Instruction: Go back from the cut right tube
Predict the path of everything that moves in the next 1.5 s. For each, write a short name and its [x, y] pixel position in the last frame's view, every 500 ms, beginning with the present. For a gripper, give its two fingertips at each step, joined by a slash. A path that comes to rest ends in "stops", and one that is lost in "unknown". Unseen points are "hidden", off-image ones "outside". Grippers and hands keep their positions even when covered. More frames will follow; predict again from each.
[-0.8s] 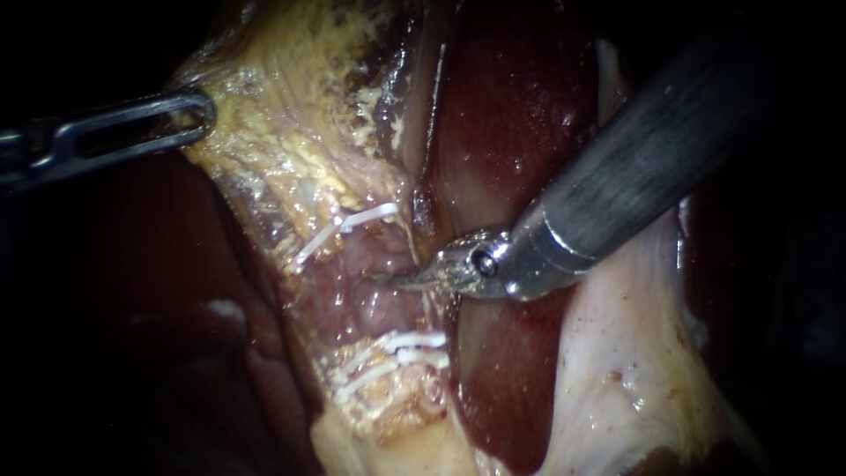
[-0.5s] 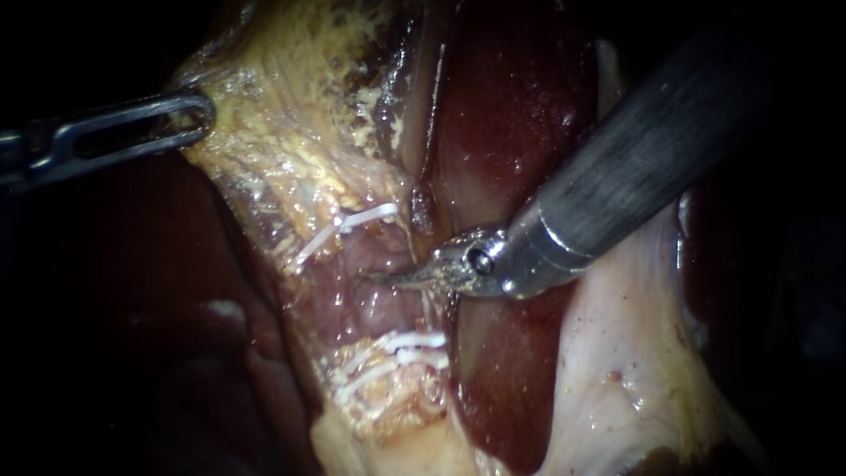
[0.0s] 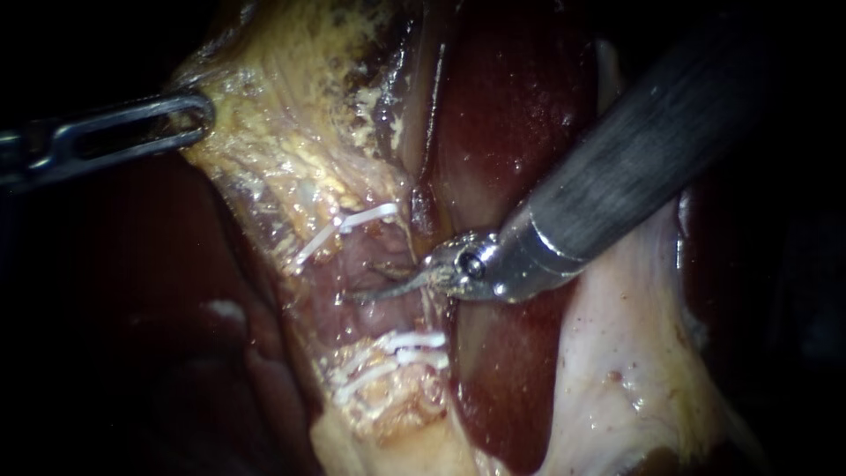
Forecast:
right gripper: [366, 266]/[352, 299] [362, 296]/[369, 348] [419, 294]/[433, 358] [477, 255]/[490, 326]

